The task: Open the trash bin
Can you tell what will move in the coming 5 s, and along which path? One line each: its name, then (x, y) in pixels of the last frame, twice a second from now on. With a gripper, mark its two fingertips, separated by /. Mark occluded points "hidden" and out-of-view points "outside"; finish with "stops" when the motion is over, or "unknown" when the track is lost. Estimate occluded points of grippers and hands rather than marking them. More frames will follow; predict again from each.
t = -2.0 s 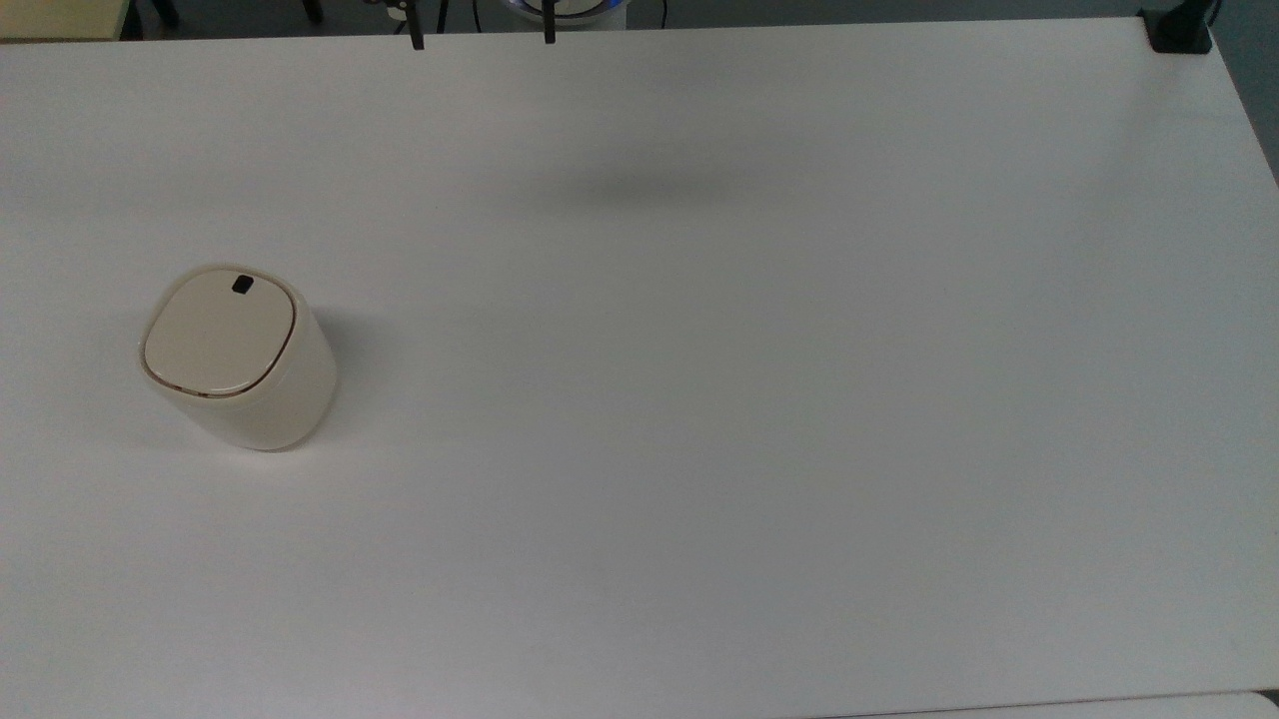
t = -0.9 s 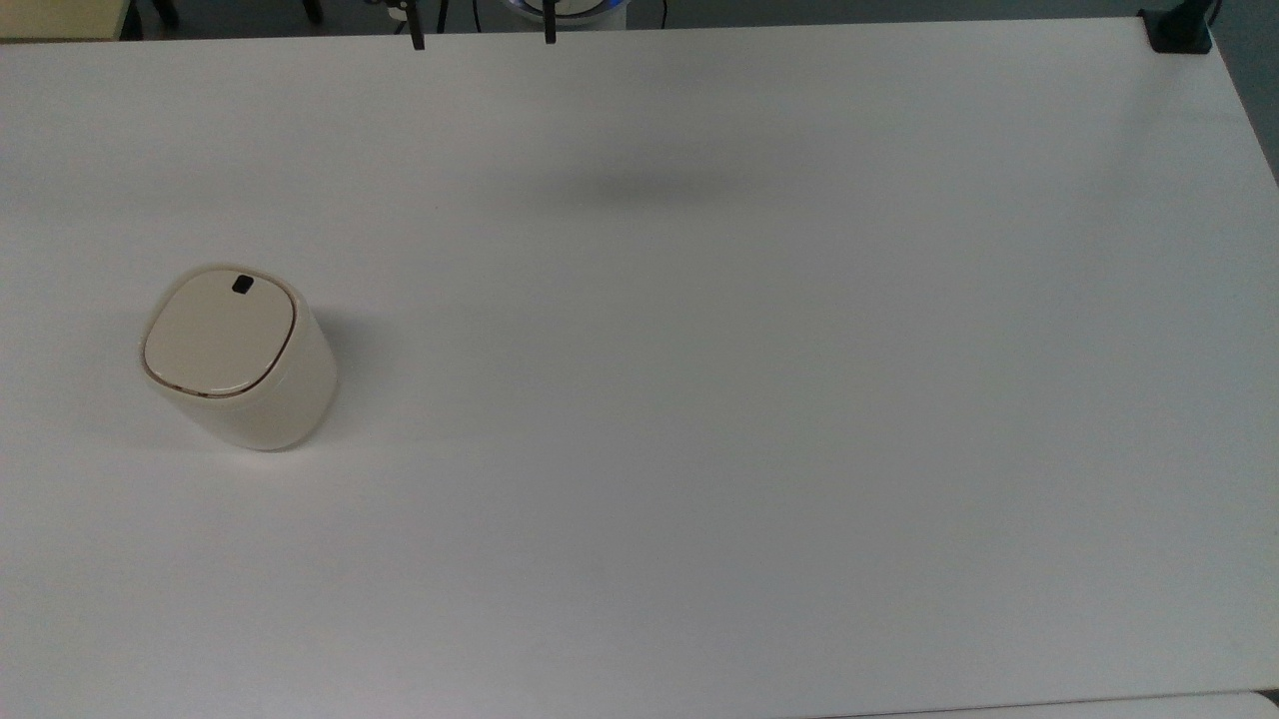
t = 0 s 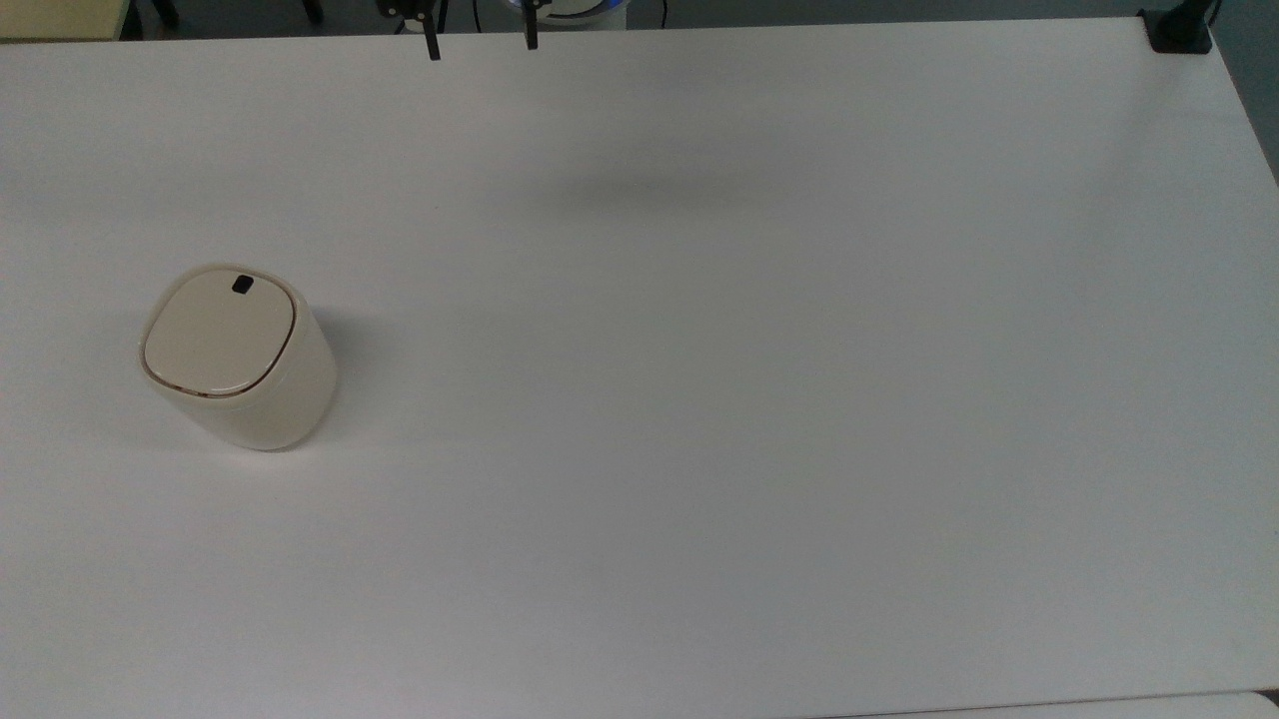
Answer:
gripper: (439, 63)/(528, 56) (466, 68)/(498, 66) (471, 70)/(494, 68) (470, 71)/(495, 69) (470, 71)/(495, 69) (469, 71)/(494, 69) (460, 70)/(485, 68) (450, 70)/(477, 67) (441, 69)/(483, 66) (415, 65)/(506, 58) (407, 61)/(514, 54)

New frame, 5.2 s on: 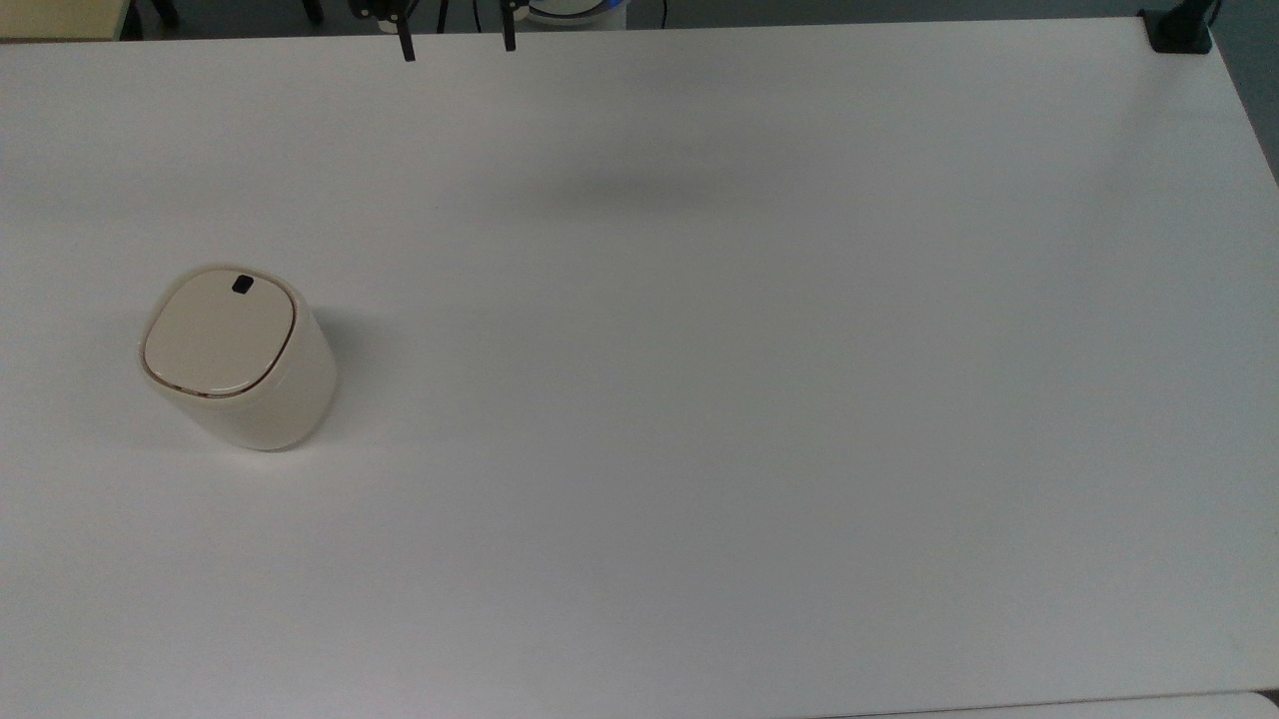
gripper: (413, 64)/(507, 57) (417, 81)/(432, 81) (338, 106)/(353, 107) (307, 218)/(310, 218) (259, 253)/(260, 253) (221, 279)/(222, 279) (208, 305)/(209, 305) (194, 264)/(195, 264) (336, 155)/(338, 155) (453, 115)/(456, 115) (457, 93)/(471, 93)

